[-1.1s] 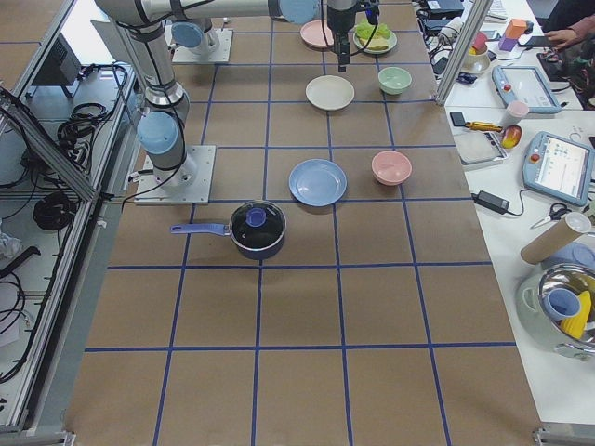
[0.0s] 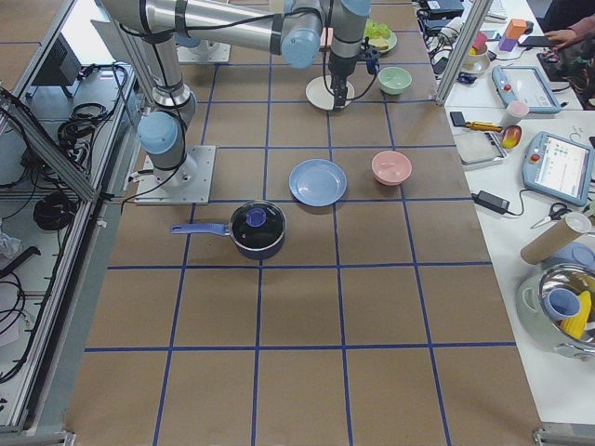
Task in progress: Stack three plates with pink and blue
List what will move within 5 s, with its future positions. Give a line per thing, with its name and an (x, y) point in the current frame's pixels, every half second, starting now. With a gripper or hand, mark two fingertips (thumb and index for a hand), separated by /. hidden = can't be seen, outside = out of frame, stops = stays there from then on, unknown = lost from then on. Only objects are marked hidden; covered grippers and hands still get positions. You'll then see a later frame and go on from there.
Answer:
blue plate: (317, 182) (317, 182) (317, 182) (317, 182) (317, 181) (318, 180) (320, 174) (324, 161) (326, 158) stops
pink plate: (322, 33) (322, 33) (322, 33) (322, 33) (322, 33) (323, 33) (326, 41) (332, 58) (334, 80) (333, 85) (332, 89)
right gripper (near arm): (338, 110)/(338, 104) (334, 146)/(334, 140) (330, 183)/(330, 176) (327, 219)/(327, 213) (325, 216)/(325, 211) (324, 210)/(324, 207) (325, 200)/(325, 197) (327, 185)/(327, 182) (331, 182)/(331, 179) stops
left gripper (far arm): outside outside outside (322, 47)/(322, 43) (323, 46)/(323, 42) (324, 45)/(324, 42) (329, 52)/(329, 50) (339, 70)/(339, 67) (341, 93)/(341, 91) (341, 70)/(341, 66) (341, 43)/(341, 39)

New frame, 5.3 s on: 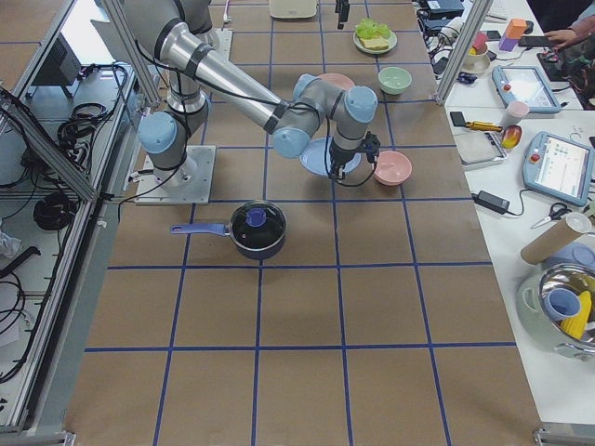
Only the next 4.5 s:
blue plate: (330, 156) (334, 129) (335, 113) (335, 98) (335, 82) (333, 83) (332, 88) stops
right gripper (near arm): (335, 179)/(335, 177) (337, 150)/(337, 147) (337, 131)/(337, 129) (337, 114)/(337, 111) (337, 97)/(337, 94) (338, 98)/(338, 95) (339, 102)/(339, 99) (342, 99)/(341, 95) (346, 91)/(345, 86) (337, 85)/(337, 80)
person's hand: (549, 39)/(545, 33) (549, 39)/(545, 33) (549, 40)/(541, 33) (548, 41)/(537, 33) (547, 43)/(533, 33) (553, 38)/(542, 28) (560, 33)/(555, 22) (567, 32)/(562, 21) (573, 34)/(566, 22) (585, 33)/(582, 23)

